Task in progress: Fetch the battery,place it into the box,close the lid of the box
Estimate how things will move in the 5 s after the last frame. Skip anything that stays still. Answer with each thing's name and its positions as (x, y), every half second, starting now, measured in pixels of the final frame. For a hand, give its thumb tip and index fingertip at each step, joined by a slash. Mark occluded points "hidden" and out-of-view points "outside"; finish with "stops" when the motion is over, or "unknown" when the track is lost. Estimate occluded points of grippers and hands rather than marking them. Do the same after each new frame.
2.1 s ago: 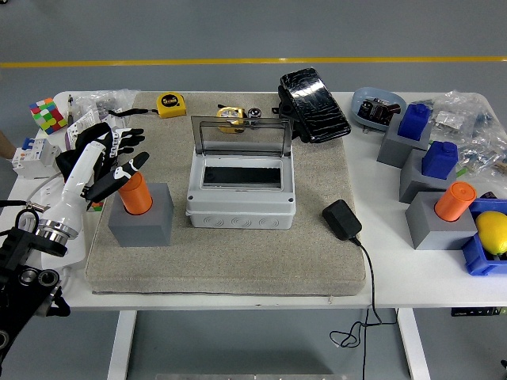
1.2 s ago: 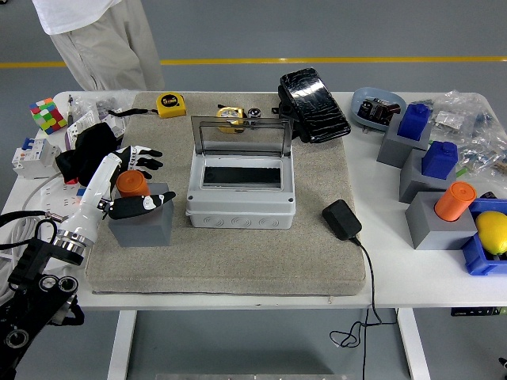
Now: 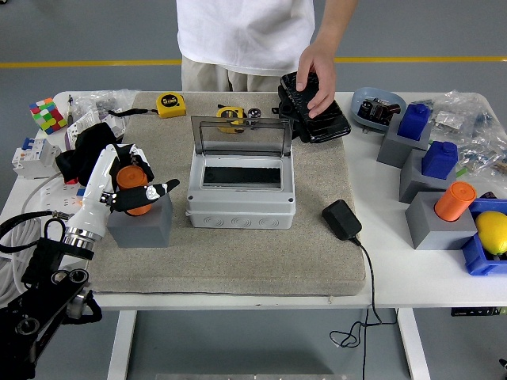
orange cylindrical battery: (135, 190) (170, 135) (225, 150) (243, 157) (241, 164) (237, 176) hidden hidden hidden hidden hidden
tinted transparent box lid: (242, 136) (242, 137) (242, 137) (242, 137) (242, 137) (242, 137) (242, 137) (242, 137) (243, 140) (243, 146) (241, 170)
left robot hand: (178, 182)/(153, 177) (222, 146)/(194, 136) (269, 169)/(260, 144) (284, 179)/(281, 153) (291, 183)/(282, 157) (292, 183)/(283, 154) (299, 155)/(288, 124) (287, 134)/(274, 93) (278, 141)/(263, 102) (273, 156)/(258, 127) (258, 184)/(257, 160)
human hand on the right: (300, 89)/(311, 116) (279, 142)/(297, 178) (277, 145)/(295, 182) stops
human hand on the left: outside outside (163, 18)/(154, 25) (166, 28)/(158, 36) (170, 29)/(162, 36) (170, 32)/(162, 40) (171, 34)/(163, 42) (172, 36)/(165, 43) stops

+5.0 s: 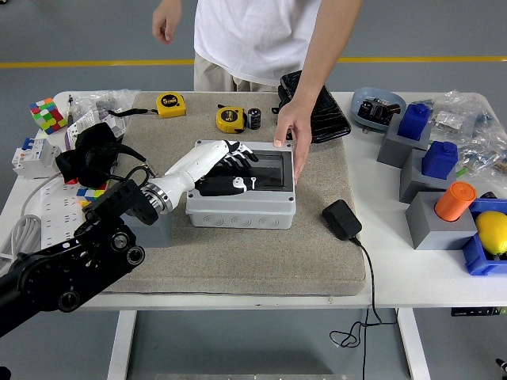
left robot hand: (258, 184)/(257, 160) (255, 138)/(248, 121) (210, 104)/(203, 93) (177, 93)/(173, 85) (157, 93)/(151, 87) (142, 93)/(136, 88) (139, 96)/(134, 92) (139, 97)/(133, 94) (139, 99)/(133, 96) stops
right robot hand: outside outside (502, 378)/(498, 361) (501, 377)/(495, 359) (494, 377)/(488, 359) stops
human hand on the right: (278, 145)/(295, 182) (275, 137)/(300, 154) outside outside outside outside outside outside outside outside outside
human hand on the left: (173, 36)/(168, 43) (139, 19)/(132, 26) (4, 54)/(17, 60) outside outside outside outside outside outside outside outside

